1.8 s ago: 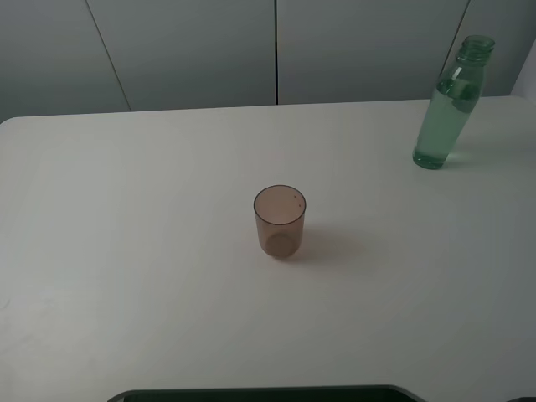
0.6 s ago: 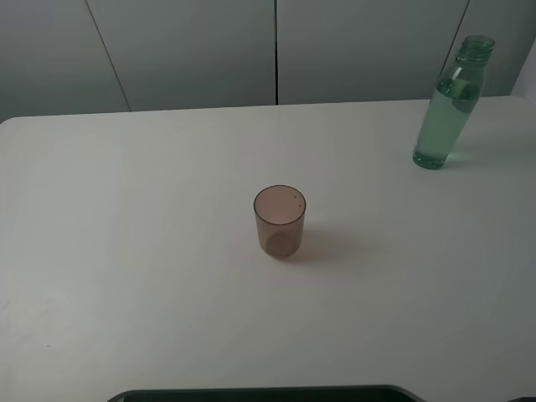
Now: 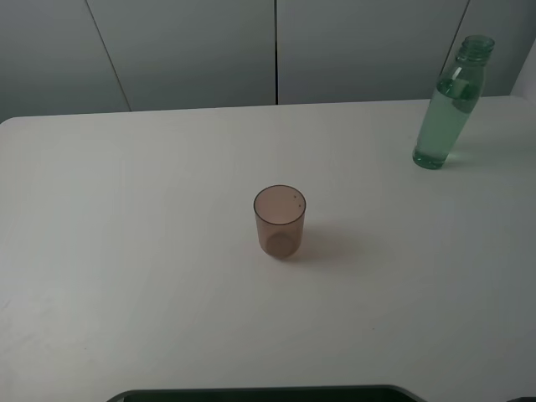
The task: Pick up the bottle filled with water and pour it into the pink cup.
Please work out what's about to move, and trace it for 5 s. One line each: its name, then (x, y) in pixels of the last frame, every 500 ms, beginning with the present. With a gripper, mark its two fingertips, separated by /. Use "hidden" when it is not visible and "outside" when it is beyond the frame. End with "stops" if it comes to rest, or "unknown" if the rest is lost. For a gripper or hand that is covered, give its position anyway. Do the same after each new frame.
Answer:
green transparent water bottle: (451, 105) (451, 105) (451, 105) (451, 105) (451, 105) (451, 105) (451, 105) (449, 103) (446, 101) (456, 81) (464, 53)
black robot gripper: outside (484, 40)/(533, 44) (456, 65)/(512, 68) (435, 93)/(495, 96) (434, 104)/(493, 108) (429, 96)/(485, 99) (416, 96)/(472, 99) (416, 99)/(462, 101) (419, 100)/(457, 102) (428, 79)/(468, 82) (433, 50)/(480, 55)

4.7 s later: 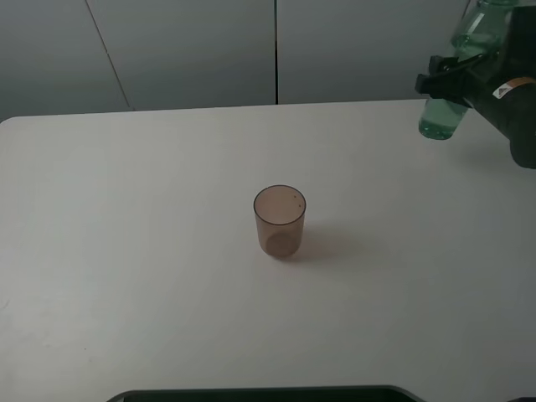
green transparent water bottle: (466, 64) (462, 44) (456, 64) (446, 103) (415, 129) (404, 132) (395, 130) (385, 128) (374, 131) (374, 128) (379, 127)
black robot gripper: (436, 62)/(478, 65) (430, 41)/(481, 47) (423, 72)/(473, 54) (414, 121)/(457, 89) (392, 148)/(423, 110) (390, 156)/(412, 111) (386, 154)/(402, 108) (381, 152)/(392, 105) (376, 152)/(382, 105) (377, 150)/(378, 100) (383, 148)/(382, 99)

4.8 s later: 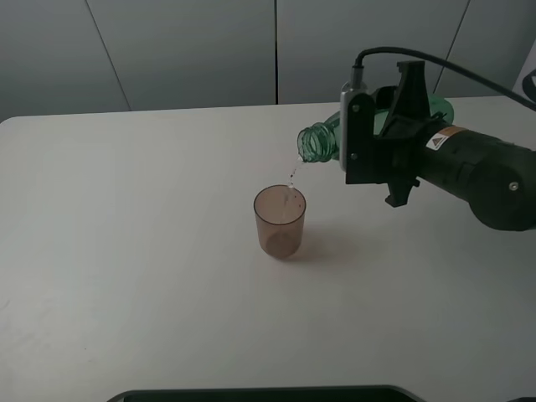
green transparent water bottle: (377, 127) (383, 126) (385, 125) (387, 125) (388, 124) (389, 122) (389, 120) (389, 120) (390, 119) (390, 118) (381, 111)
black robot gripper: (380, 149)/(380, 100) (387, 147)/(385, 97) (390, 147)/(387, 96) (392, 147)/(388, 96) (394, 146)/(389, 95) (395, 144)/(389, 93) (396, 143)/(389, 91) (397, 142)/(389, 91) (397, 142)/(389, 90) (395, 141)/(390, 89) (374, 133)/(389, 88)

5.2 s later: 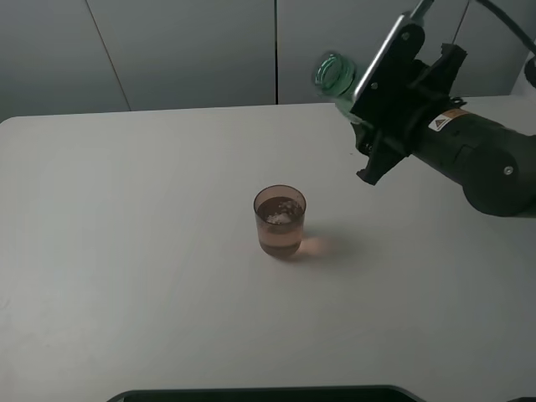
green transparent water bottle: (373, 105) (413, 51) (496, 45) (483, 66) (462, 73) (449, 89) stops
black robot gripper: (358, 126)/(386, 87) (380, 48)/(431, 52) (469, 35)/(517, 41) (453, 63)/(496, 68) (435, 74)/(475, 78) (423, 88)/(461, 92) (415, 81)/(470, 85) (450, 7)/(505, 11) outside outside outside

